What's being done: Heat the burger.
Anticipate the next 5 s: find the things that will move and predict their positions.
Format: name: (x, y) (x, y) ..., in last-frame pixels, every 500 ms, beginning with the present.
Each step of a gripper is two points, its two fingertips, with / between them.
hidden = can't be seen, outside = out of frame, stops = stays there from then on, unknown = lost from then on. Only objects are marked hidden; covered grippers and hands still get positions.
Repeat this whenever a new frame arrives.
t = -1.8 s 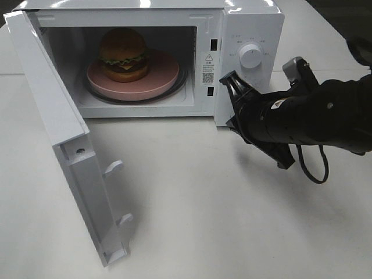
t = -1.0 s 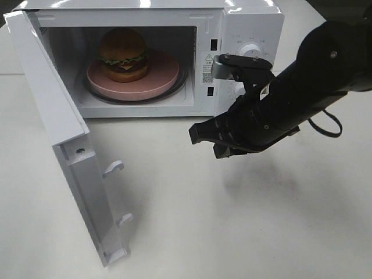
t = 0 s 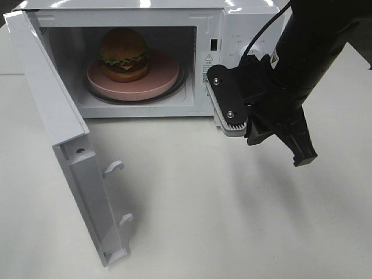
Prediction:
pink plate: (133, 74) (133, 74) (133, 74) (133, 74) (133, 74) (133, 74) (133, 74) (133, 75) (136, 77) (139, 79) (145, 87)
burger: (124, 55) (124, 55) (124, 55) (124, 55) (124, 55) (124, 55) (124, 55) (124, 55) (126, 57) (129, 58) (136, 65)
right gripper: (249, 93)/(249, 138) (236, 63)/(238, 136) (209, 46)/(216, 132) (174, 47)/(186, 125) (156, 48)/(164, 117) (140, 49)/(145, 109) (134, 65)/(137, 105) (134, 89)/(135, 98) (135, 90)/(136, 98) (137, 93)/(138, 100) (146, 100)/(147, 107)

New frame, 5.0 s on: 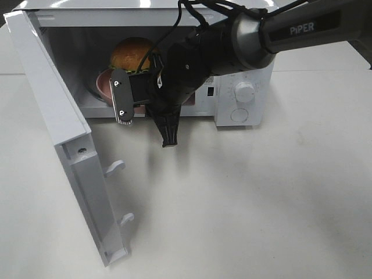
pink plate: (145, 87) (141, 87) (163, 101) (200, 118) (251, 140) (303, 148) (360, 146) (371, 148) hidden hidden hidden
burger: (136, 65) (129, 63) (148, 76) (183, 88) (234, 106) (287, 110) (352, 108) hidden hidden hidden hidden
right gripper: (146, 100)/(147, 107) (153, 101)/(155, 108) (182, 119)/(183, 126) (223, 144)/(226, 153) (272, 179)/(277, 192) (322, 192)/(327, 207) outside outside outside (363, 192)/(362, 200) (355, 201)/(354, 209)

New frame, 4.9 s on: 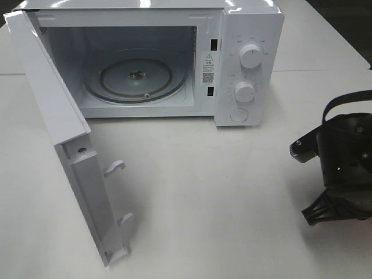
right gripper: (356, 199)/(355, 207) (353, 213)/(349, 222) (357, 213)/(344, 226) (363, 206)/(335, 225) (371, 225)/(356, 246) outside outside outside outside outside outside

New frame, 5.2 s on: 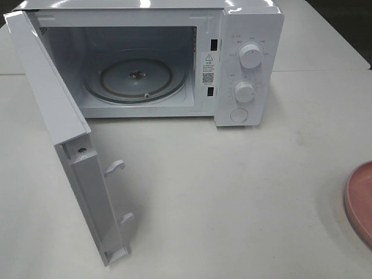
white microwave door: (67, 134) (67, 134) (67, 134) (67, 134) (67, 134) (67, 134) (67, 134) (67, 134) (67, 134) (88, 114) (111, 88)
left gripper: outside outside outside outside outside outside outside (6, 104)/(10, 108) (26, 100)/(30, 104) (62, 90)/(66, 95) (103, 77)/(107, 81)

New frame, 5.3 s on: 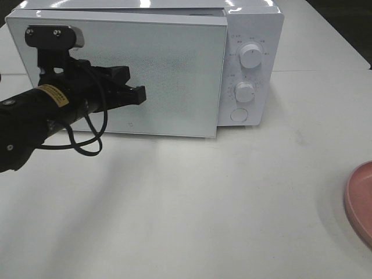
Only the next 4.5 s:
left gripper: (124, 70)/(128, 73) (153, 62)/(158, 65) (168, 57)/(172, 60) (172, 69)/(176, 72) (153, 126)/(160, 131) (69, 117)/(78, 123) outside outside outside outside

